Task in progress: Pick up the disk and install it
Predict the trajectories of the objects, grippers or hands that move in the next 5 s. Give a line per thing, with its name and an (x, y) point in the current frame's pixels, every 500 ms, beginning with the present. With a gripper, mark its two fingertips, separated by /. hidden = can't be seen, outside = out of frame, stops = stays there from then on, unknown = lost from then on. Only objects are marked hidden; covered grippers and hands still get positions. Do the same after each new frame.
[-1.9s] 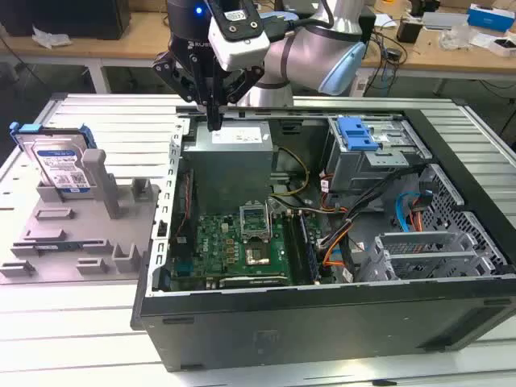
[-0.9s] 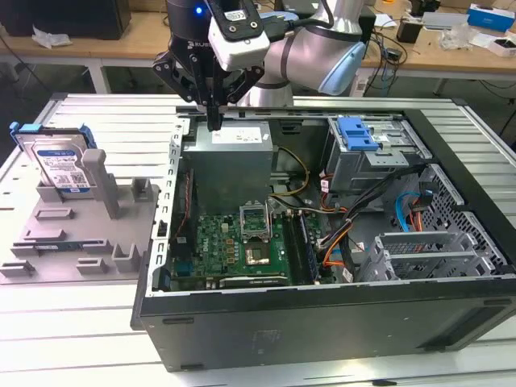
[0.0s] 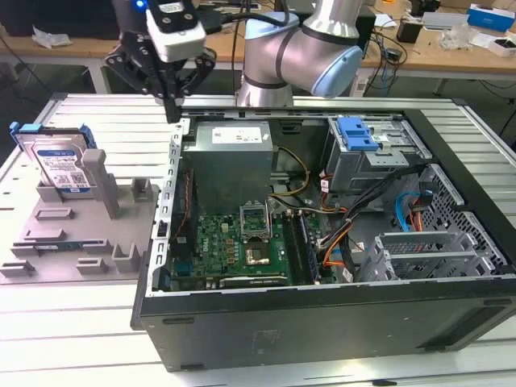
gripper: (184, 121)/(183, 121) (160, 116)/(159, 116) (141, 114)/(141, 114) (121, 112)/(120, 112) (102, 111)/(101, 111) (85, 109)/(84, 109) (67, 107)/(66, 107) (53, 106)/(53, 106) stops

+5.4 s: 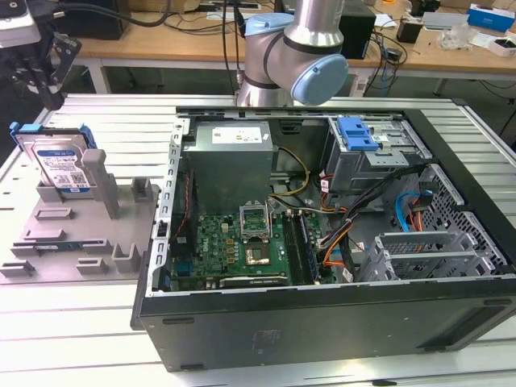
gripper: (53, 106)/(52, 106) (52, 106)/(51, 106) (57, 106)/(44, 107) (64, 104)/(37, 108) (67, 103)/(32, 108) (66, 103)/(32, 109) (66, 102)/(32, 110) (65, 102)/(32, 111) (65, 102)/(33, 113) (66, 102)/(35, 114) (67, 102)/(37, 115)

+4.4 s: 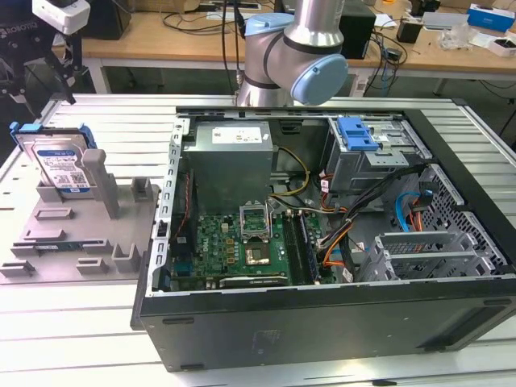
gripper: (66, 102)/(34, 114) (67, 102)/(37, 115) (66, 102)/(38, 117) (65, 104)/(39, 119) (64, 105)/(40, 121) (63, 106)/(41, 122) stops

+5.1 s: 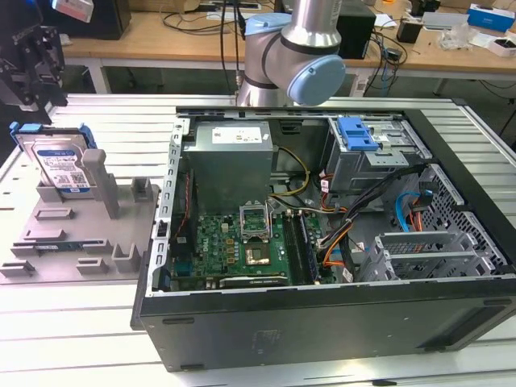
gripper: (58, 106)/(42, 122) (50, 107)/(34, 123) (46, 106)/(31, 122) (41, 107)/(26, 123) (36, 110)/(22, 126) (35, 111)/(21, 127) (33, 113)/(20, 130) (34, 115)/(22, 132) (35, 117)/(23, 134) (36, 120)/(25, 137) (37, 124)/(27, 140)

